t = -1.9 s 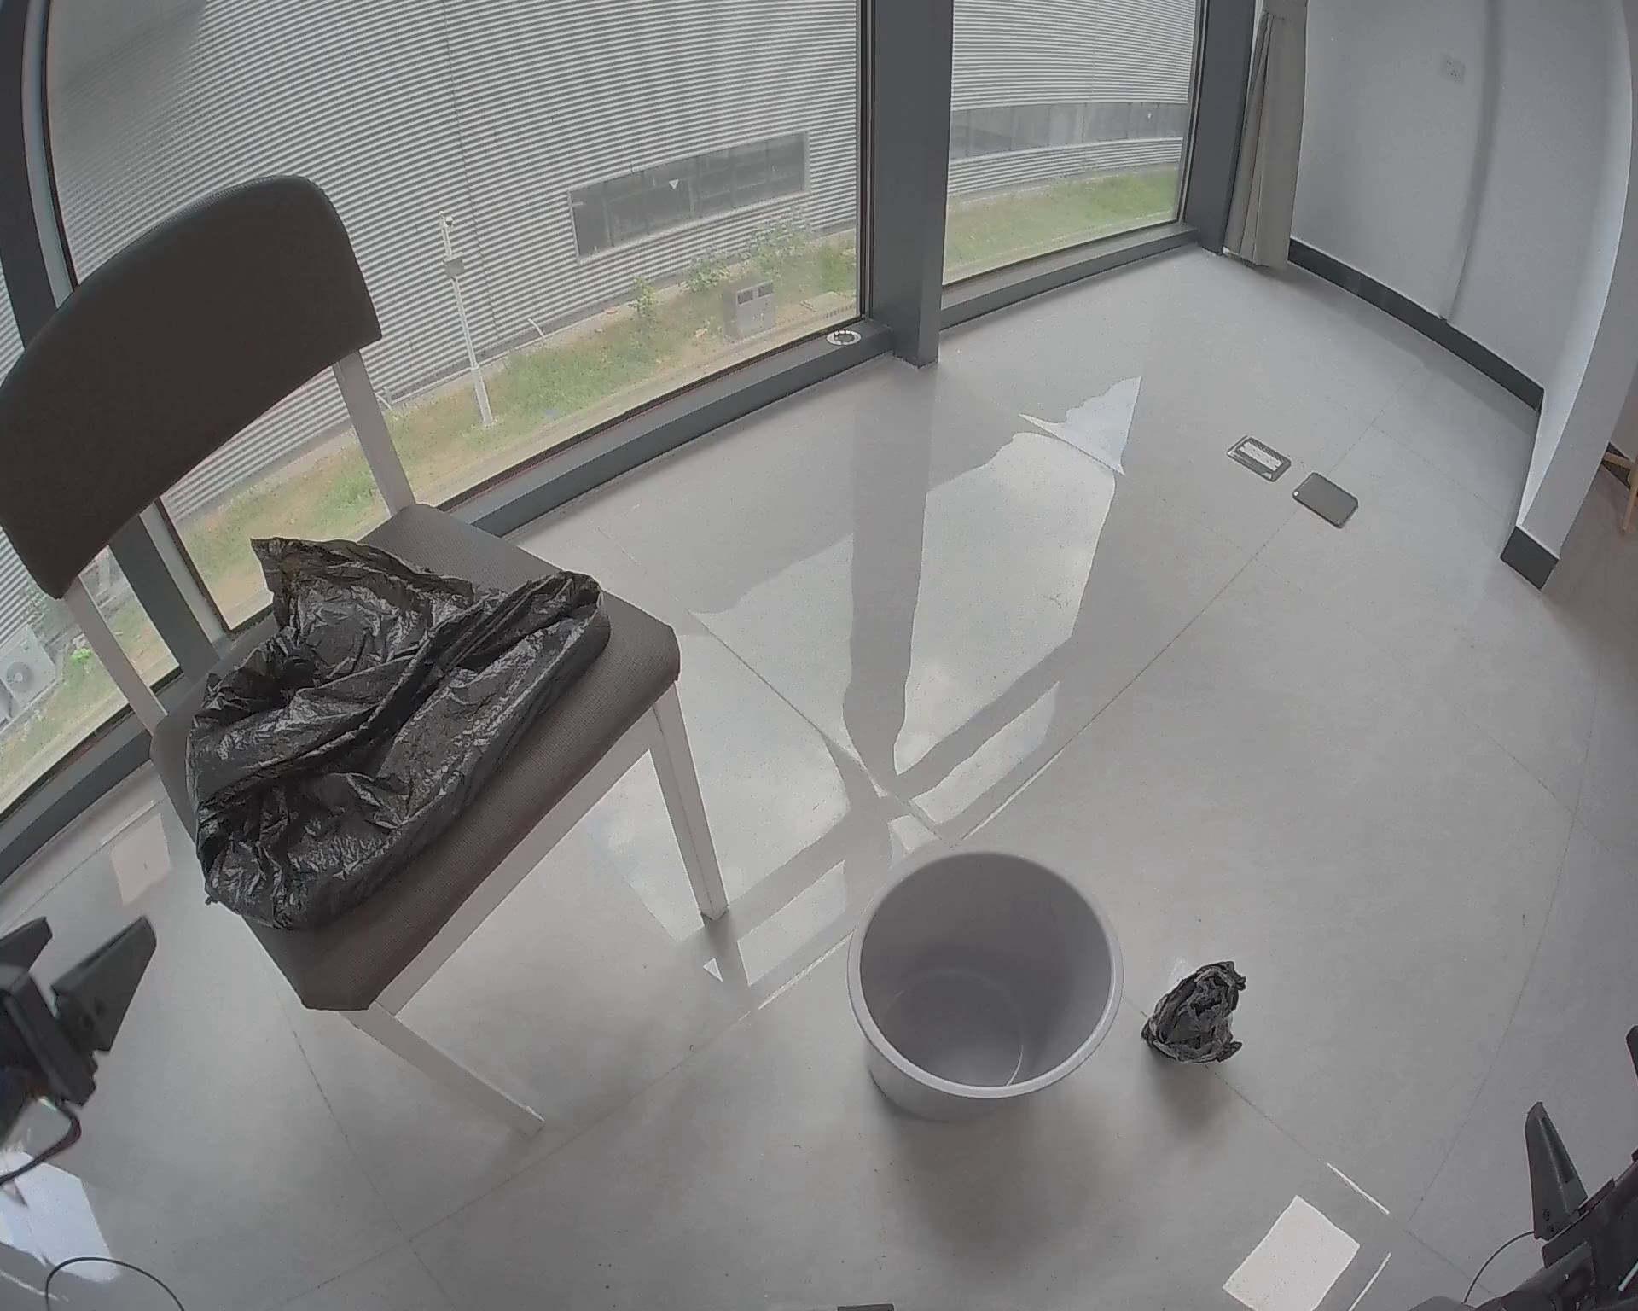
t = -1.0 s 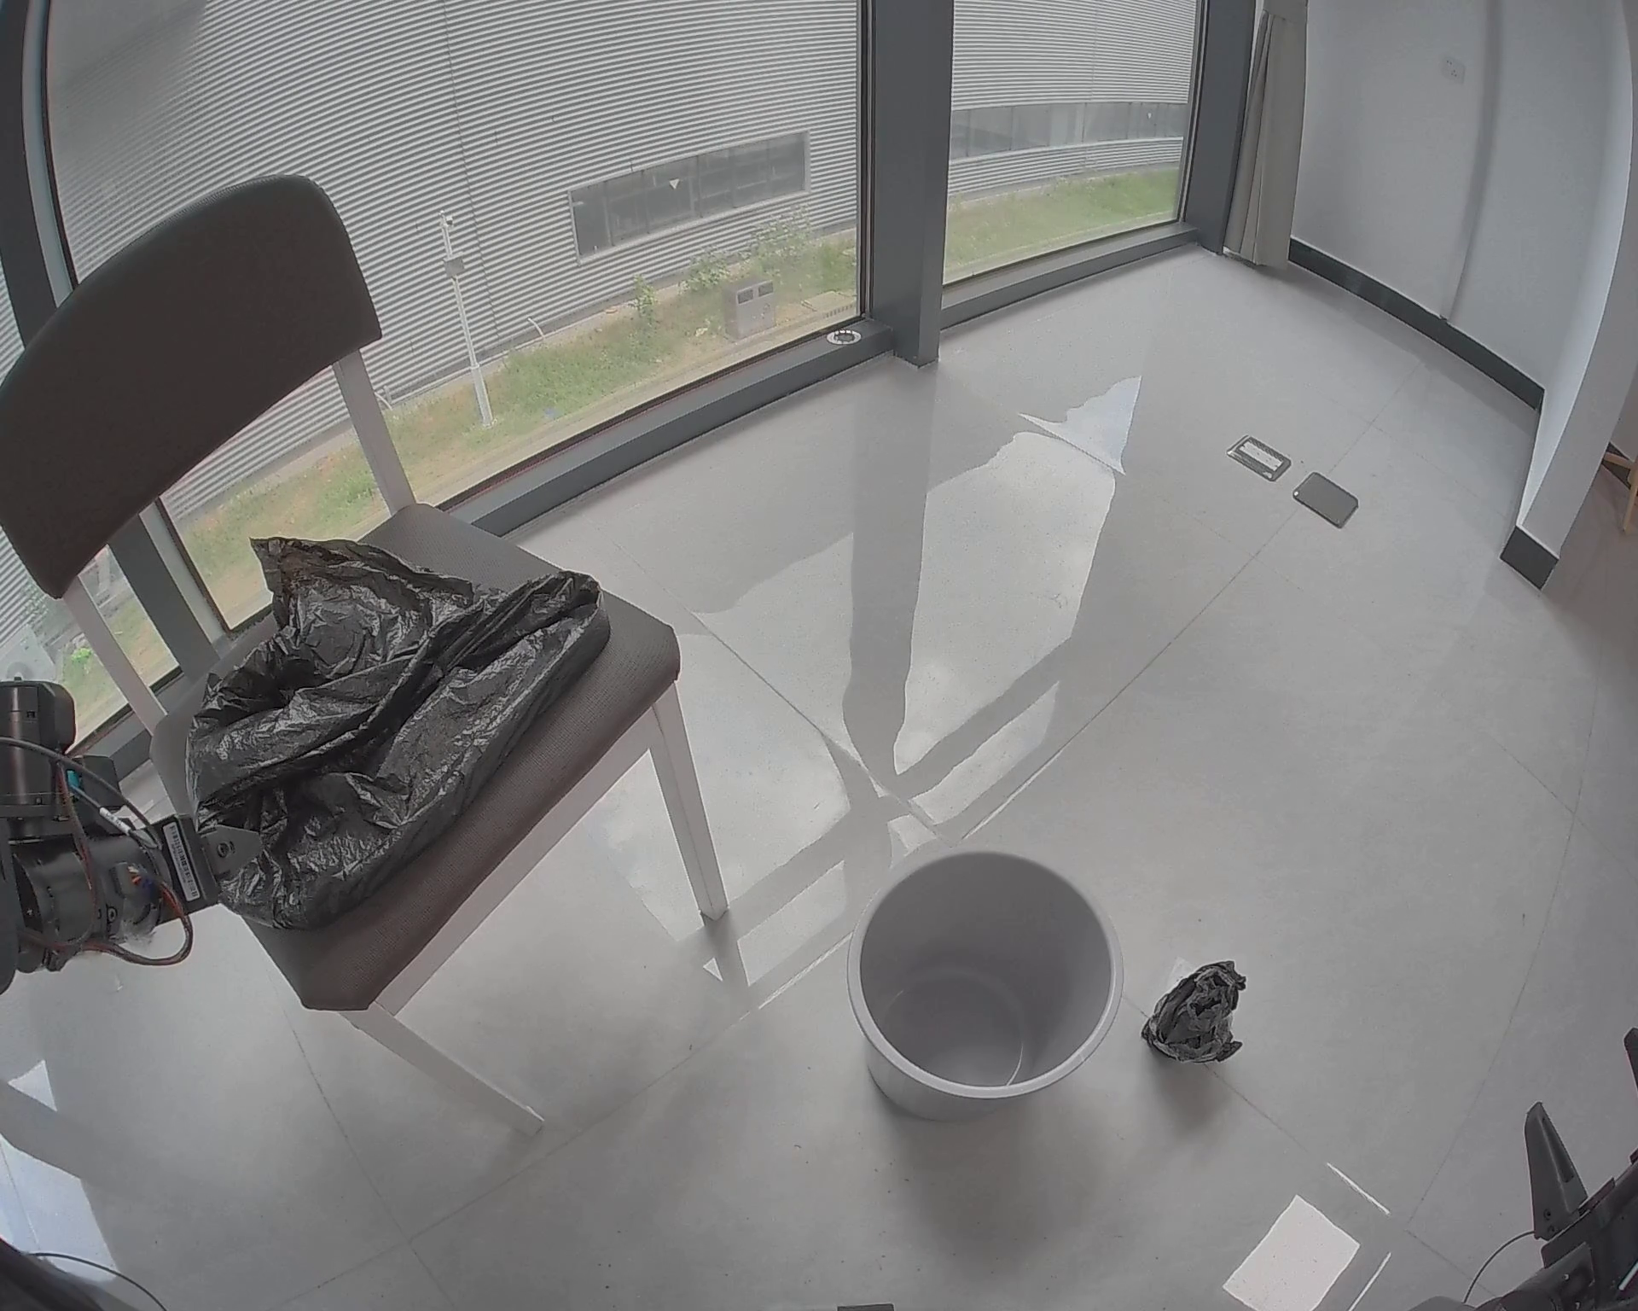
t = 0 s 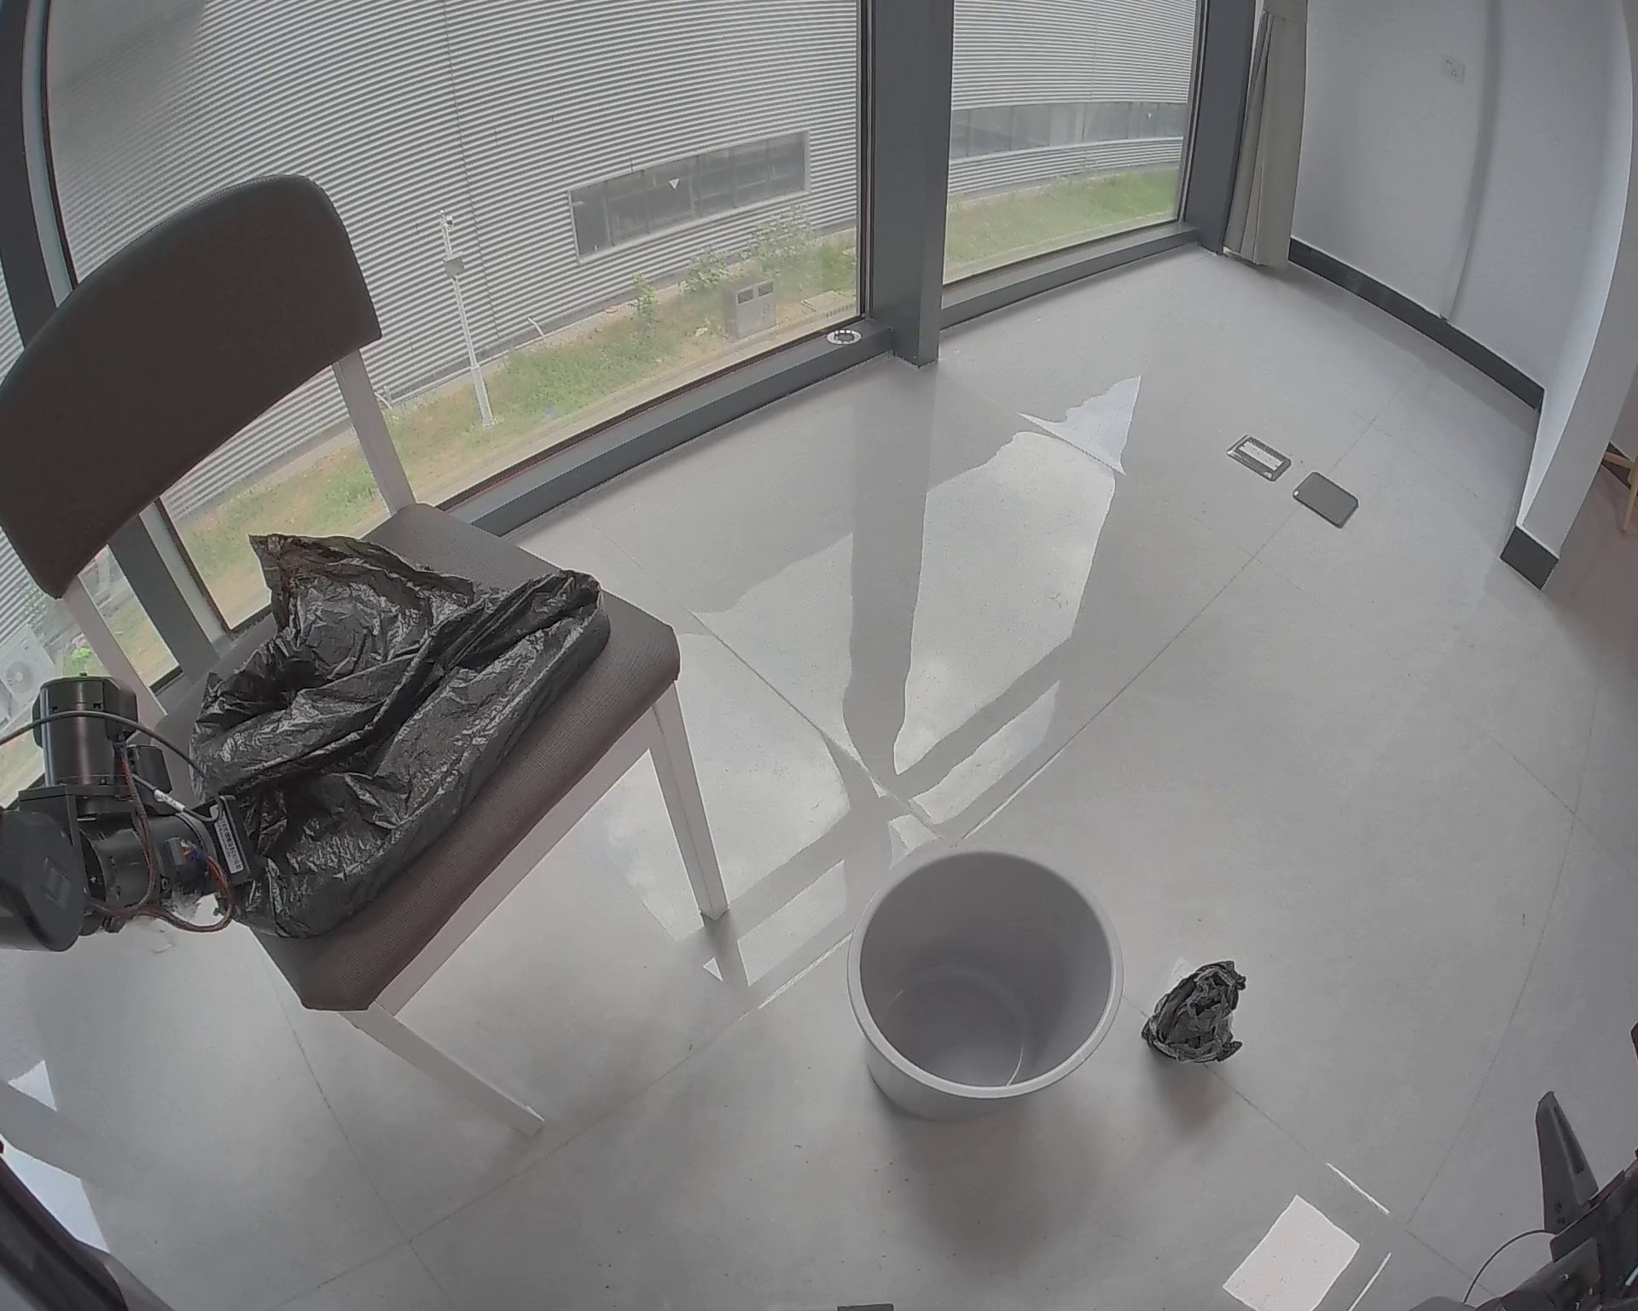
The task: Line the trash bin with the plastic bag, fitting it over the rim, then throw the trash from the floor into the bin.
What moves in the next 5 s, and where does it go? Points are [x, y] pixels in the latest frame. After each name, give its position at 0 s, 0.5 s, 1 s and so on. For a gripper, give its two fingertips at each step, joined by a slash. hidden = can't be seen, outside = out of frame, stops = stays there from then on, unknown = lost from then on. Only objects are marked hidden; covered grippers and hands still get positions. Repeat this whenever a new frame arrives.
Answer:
large black plastic bag: [384, 719] [405, 707] [491, 690] [590, 604] [609, 520] [612, 458] [619, 477] [643, 529] [775, 730] [890, 872] [896, 940]
robot's left gripper: [235, 851]/[242, 848] [243, 781]/[248, 779] [358, 576]/[363, 576] [308, 342]/[311, 341] [318, 184]/[321, 179] [387, 142]/[392, 136] [367, 120]/[372, 115] [363, 143]/[368, 137] [552, 510]/[560, 510] [662, 796]/[670, 798] [694, 864]/[701, 867]
robot's right gripper: [1550, 1087]/[1635, 1026] outside [1499, 642]/[1561, 620] [1150, 662]/[1253, 591] [907, 859]/[1037, 713] [774, 929]/[904, 770] [715, 815]/[832, 694] [782, 783]/[788, 777] [959, 1044]/[964, 1037] [1090, 897]/[1095, 891] [1062, 1012]/[1067, 1007]

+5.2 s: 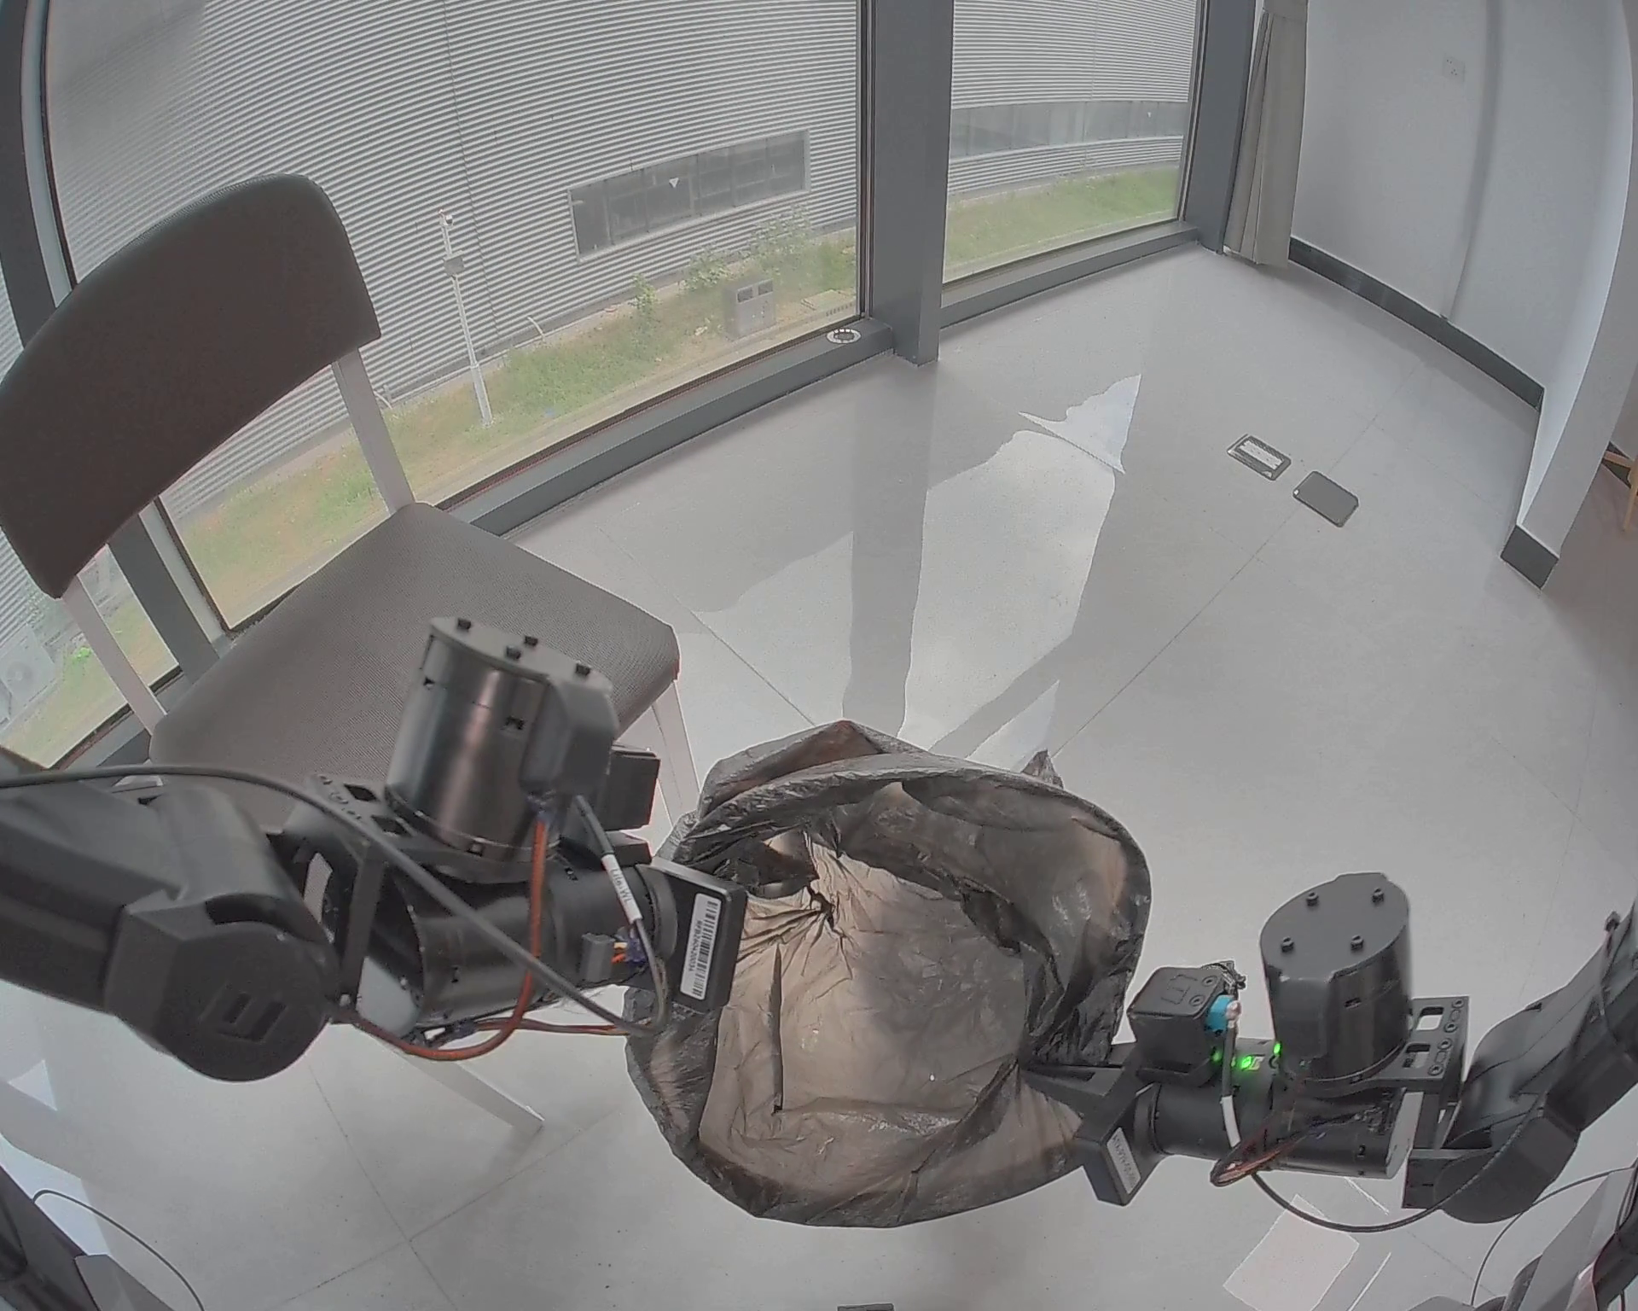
large black plastic bag: [886, 976] [896, 1008] [908, 1041] [915, 1057] [909, 1004] [899, 1025] [934, 1051] [985, 1058] [1014, 1057] [967, 1043] [958, 1038]
robot's left gripper: [714, 893]/[721, 895] [791, 903]/[798, 906] [803, 920]/[810, 922] [808, 927]/[814, 930] [828, 909]/[834, 912] [821, 930]/[826, 933] [878, 941]/[884, 945] [936, 952]/[942, 955] [951, 952]/[956, 955] [887, 954]/[892, 957] [882, 942]/[888, 945]
robot's right gripper: [1033, 1053]/[1038, 1048] [978, 1135]/[982, 1130] [967, 1179]/[971, 1175] [964, 1183]/[968, 1179] [963, 1108]/[967, 1105] [963, 1122]/[967, 1119] [1014, 1146]/[1018, 1143] [1068, 1156]/[1071, 1153] [1095, 1152]/[1099, 1149] [1032, 1118]/[1036, 1115] [1031, 1106]/[1035, 1104]

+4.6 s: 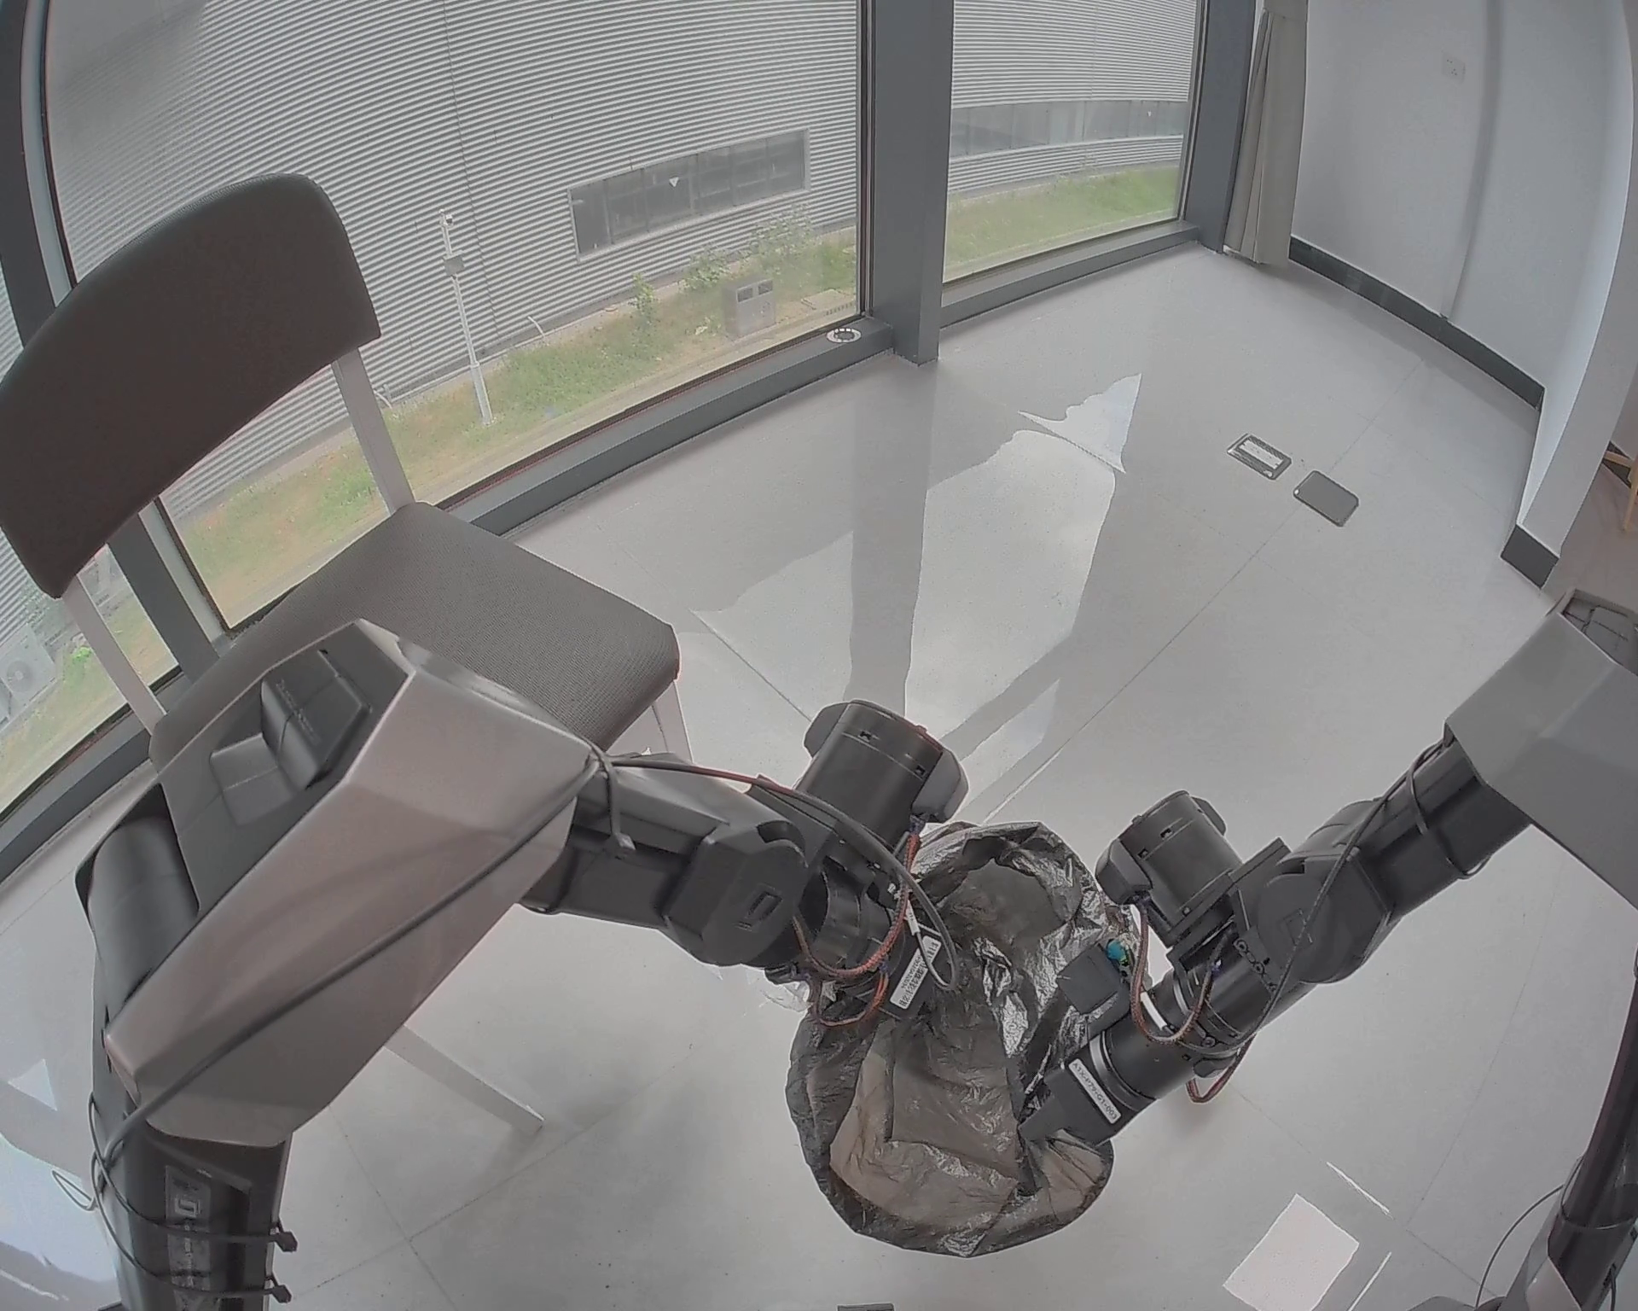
large black plastic bag: [957, 1040] [958, 1037] [959, 1035] [955, 1000] [966, 977] [979, 992] [985, 1043] [990, 1070] [978, 1055] [944, 1039] [924, 1029]
robot's left gripper: [881, 953]/[886, 956] [885, 941]/[891, 944] [888, 949]/[893, 952] [888, 940]/[894, 943] [891, 905]/[897, 907] [850, 918]/[856, 920] [885, 990]/[892, 992] [901, 1004]/[907, 1006] [898, 1000]/[904, 1002] [885, 989]/[891, 991] [888, 924]/[894, 926]
robot's right gripper: [1032, 1120]/[1036, 1117] [1032, 1106]/[1036, 1103] [1036, 1118]/[1039, 1116] [1024, 1022]/[1028, 1020] [1050, 1042]/[1054, 1039] [1114, 1047]/[1117, 1043] [1076, 1117]/[1080, 1114] [1064, 1142]/[1068, 1139] [1044, 1124]/[1048, 1121] [994, 1151]/[1070, 1099] [994, 1145]/[1085, 1084]

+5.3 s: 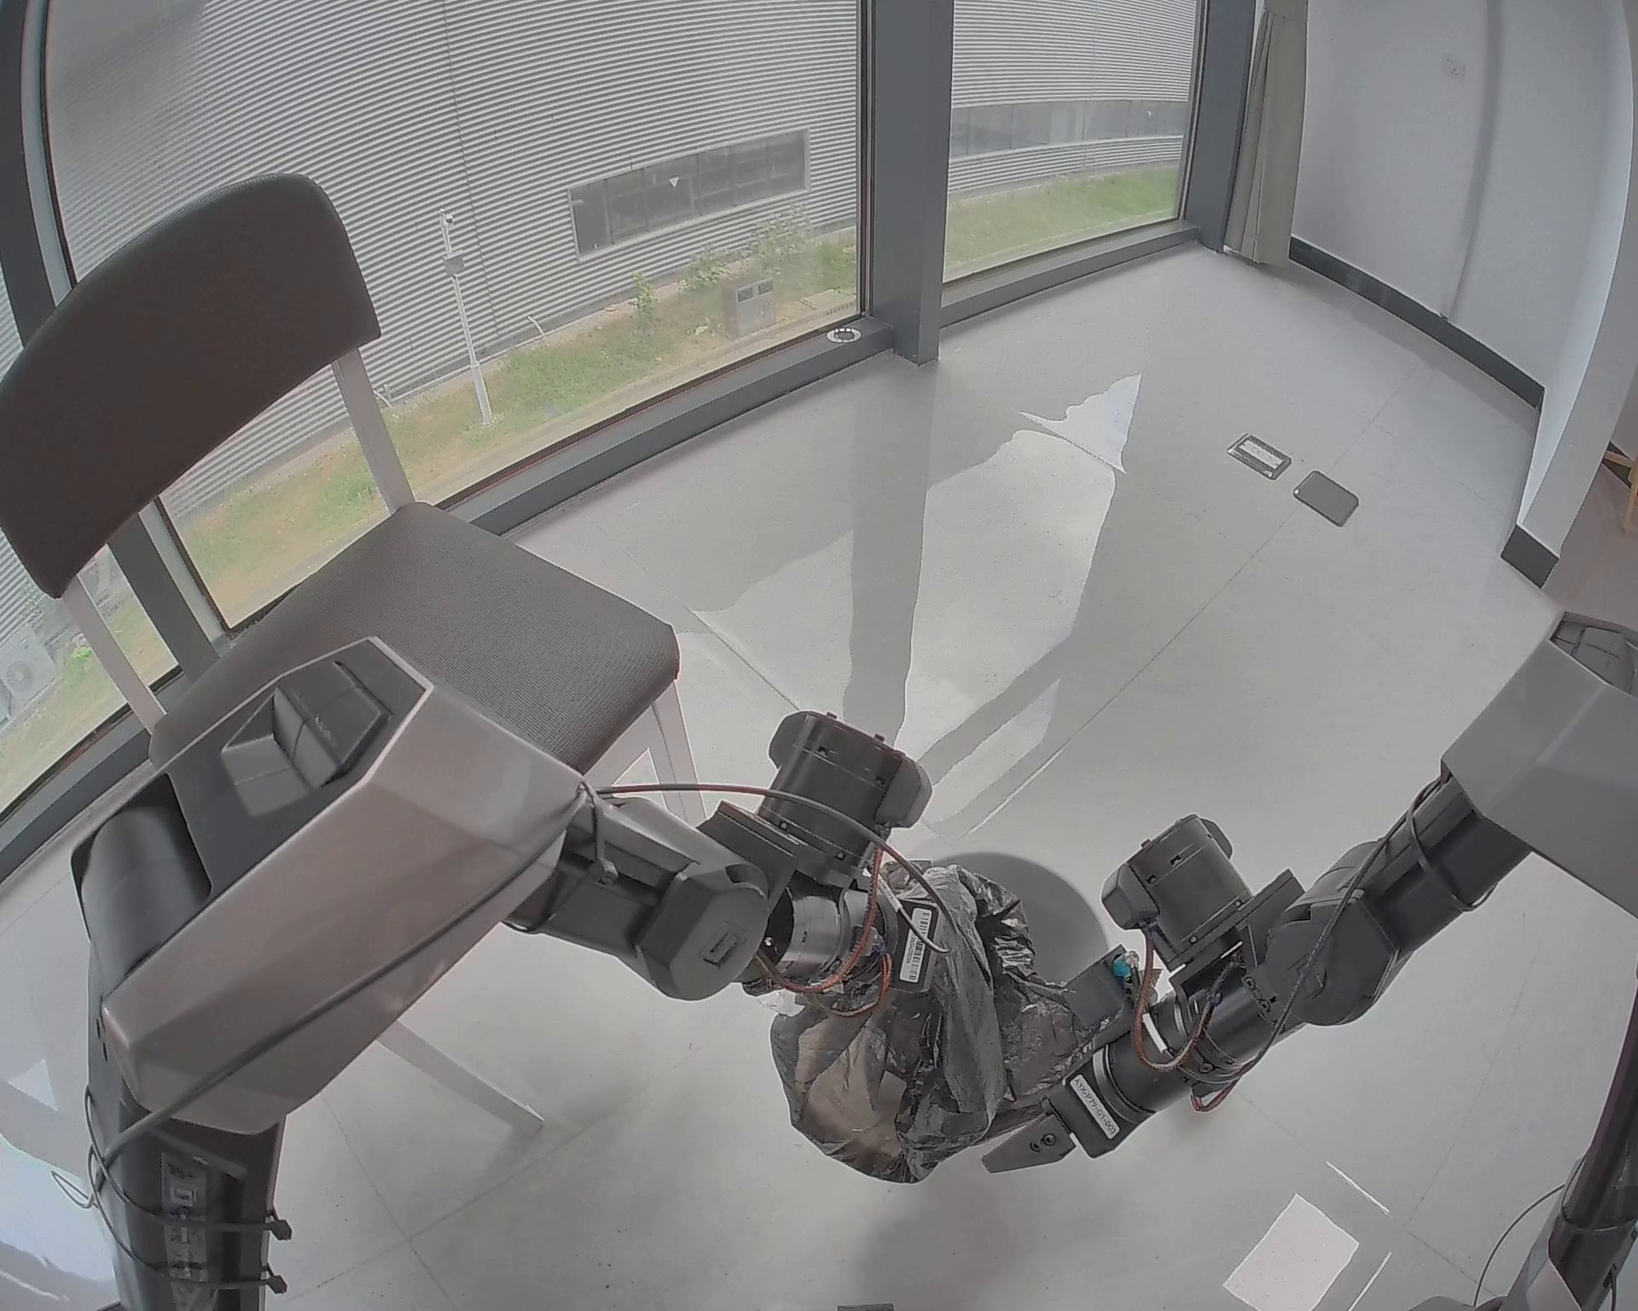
large black plastic bag: [924, 1029] [926, 1029] [939, 1027] [946, 1027] [949, 1020] [952, 1011] [962, 992] [975, 995] [988, 1004] stops
robot's left gripper: [891, 934]/[897, 935] [900, 932]/[906, 933] [906, 928]/[912, 930] [909, 927]/[915, 928] [900, 923]/[907, 924] [854, 928]/[860, 929] [850, 942]/[855, 943] [841, 967]/[847, 969] [900, 970]/[906, 971] stops
robot's right gripper: [995, 1147]/[1085, 1083] [999, 1107]/[1086, 1028] [971, 1074]/[1048, 979] [946, 1077]/[1015, 991] [987, 1026]/[992, 1021] [1014, 931]/[1018, 927] [1037, 813]/[1041, 809] [1045, 754]/[1049, 751] [1065, 843]/[1069, 840] [1032, 861]/[1107, 796] [1064, 880]/[1135, 806]

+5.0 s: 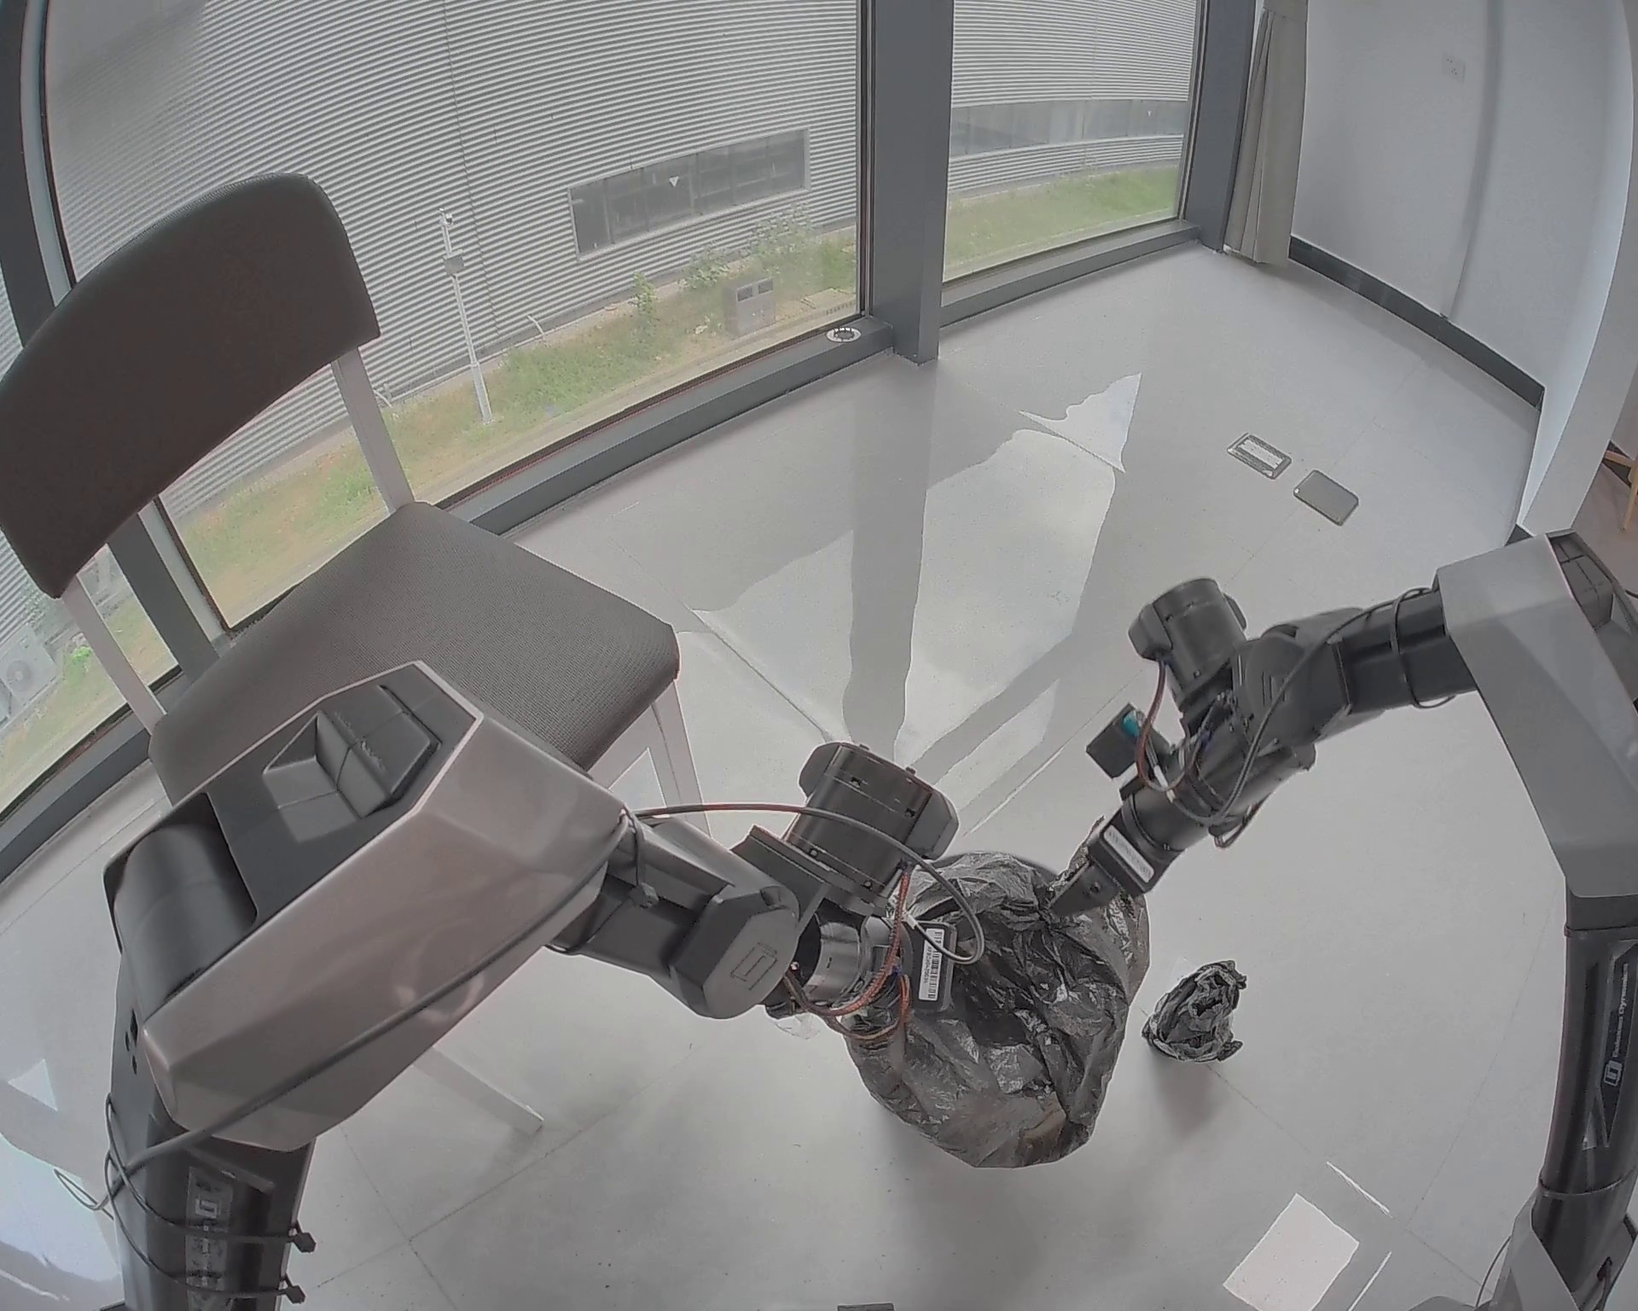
large black plastic bag: [993, 1006] [986, 1002] [985, 1001] [984, 1006] [984, 1001] [982, 978] [972, 985] [962, 1026] [965, 1039] [973, 1060] [974, 1057]
robot's left gripper: [900, 965]/[906, 966] [896, 954]/[902, 954] [898, 951]/[904, 951] [900, 953]/[907, 954] [896, 955]/[903, 956] [856, 980]/[863, 981] [828, 1039]/[834, 1040] [829, 1079]/[835, 1081] [847, 1049]/[854, 1051] [856, 1044]/[863, 1046] [868, 1008]/[874, 1009]
robot's right gripper: [1066, 893]/[1138, 818] [1097, 1020]/[1164, 938] [1079, 1012]/[1146, 935] [1080, 999]/[1138, 936] [1110, 951]/[1114, 947] [1106, 811]/[1109, 808] [1071, 793]/[1074, 790] [1063, 914]/[1066, 910] [1059, 896]/[1062, 893] [1091, 1002]/[1094, 999] [1125, 966]/[1128, 963]

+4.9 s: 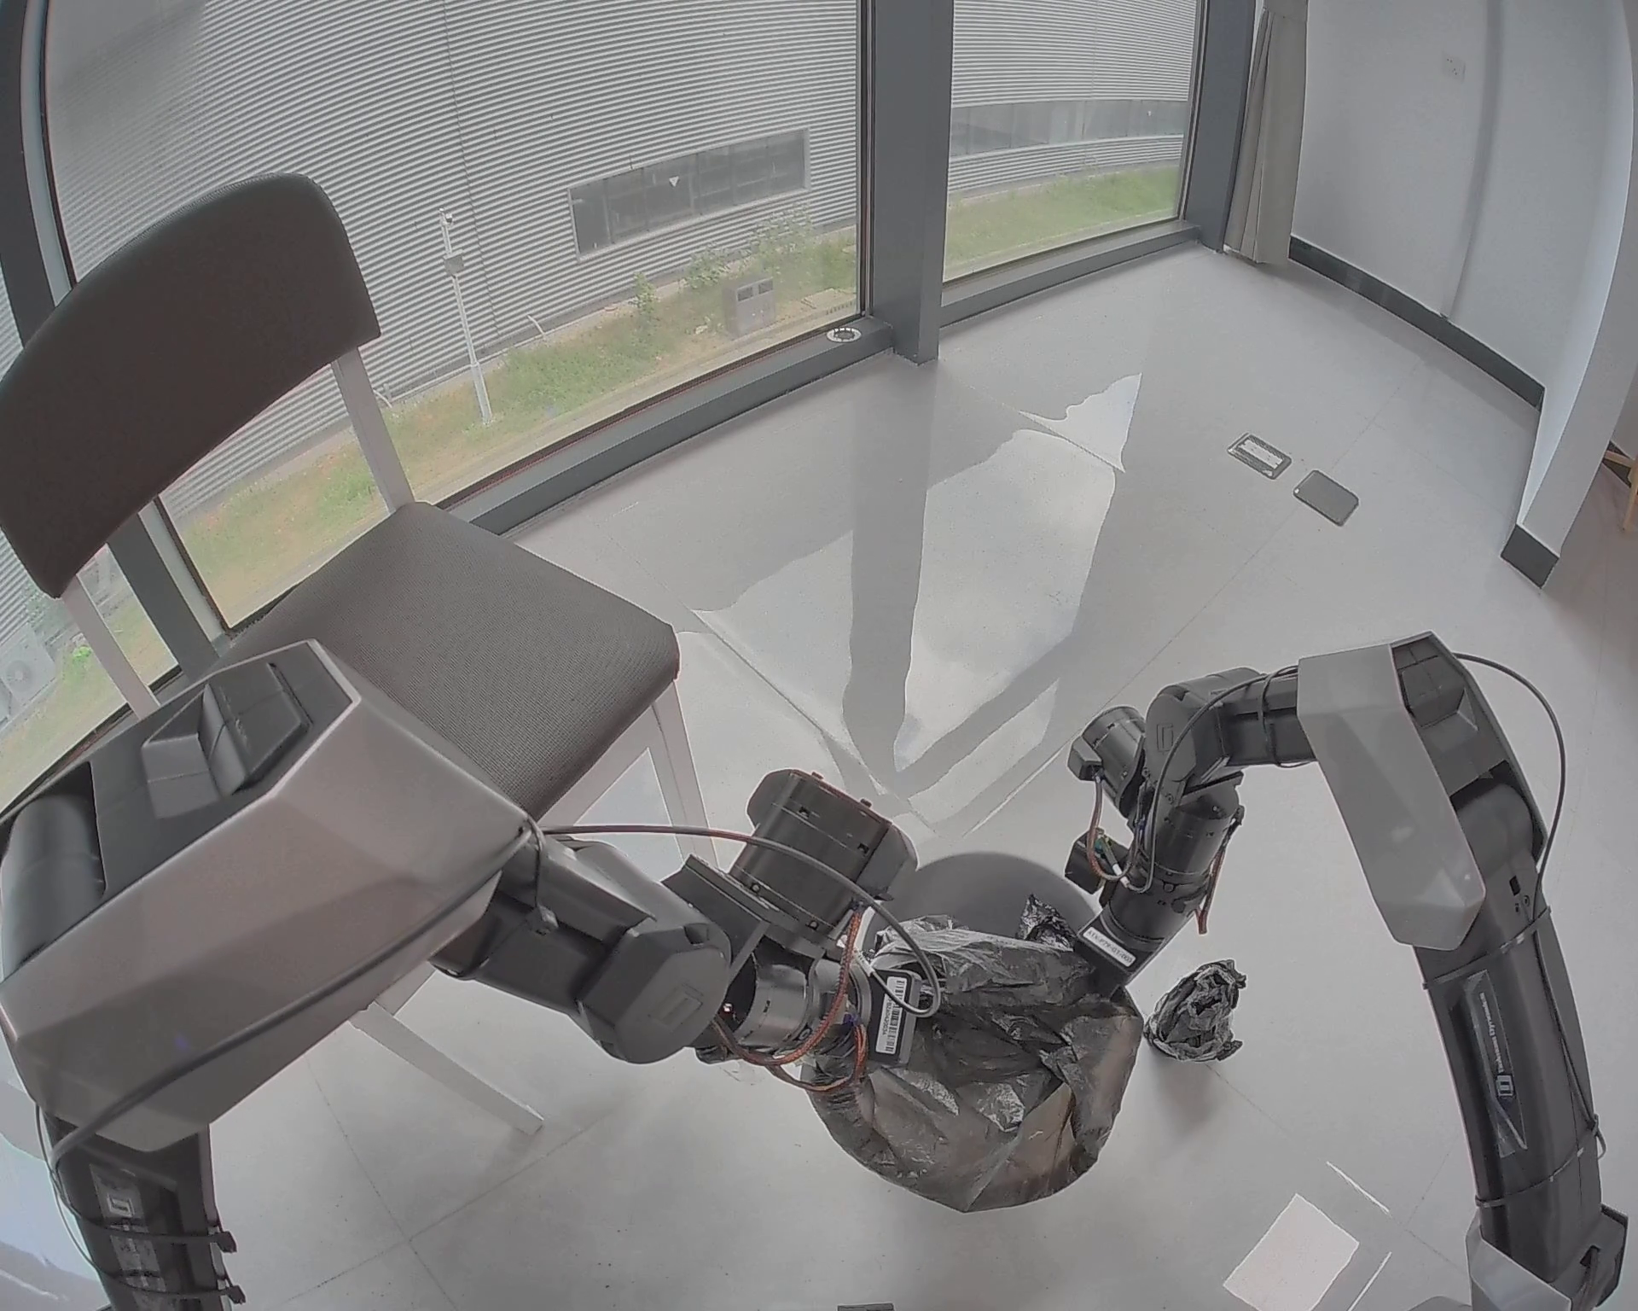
robot's left gripper: [865, 1015]/[871, 1016] [877, 985]/[884, 986] [866, 989]/[873, 990] [868, 996]/[874, 997] [869, 1001]/[876, 1001] [871, 997]/[877, 998] [870, 1000]/[876, 1001] [871, 995]/[877, 997] [853, 1000]/[860, 1001] [852, 987]/[858, 989] [873, 982]/[880, 984]
robot's right gripper: [1115, 982]/[1118, 979] [1148, 990]/[1151, 988] [1207, 1040]/[1210, 1037] [1236, 1055]/[1240, 1053] [1228, 1032]/[1231, 1030] [1187, 998]/[1190, 995] [1201, 1014]/[1204, 1011] [1232, 1028]/[1235, 1026] [1242, 1034]/[1245, 1031] [1298, 940]/[1301, 937] [1521, 778]/[1523, 772]

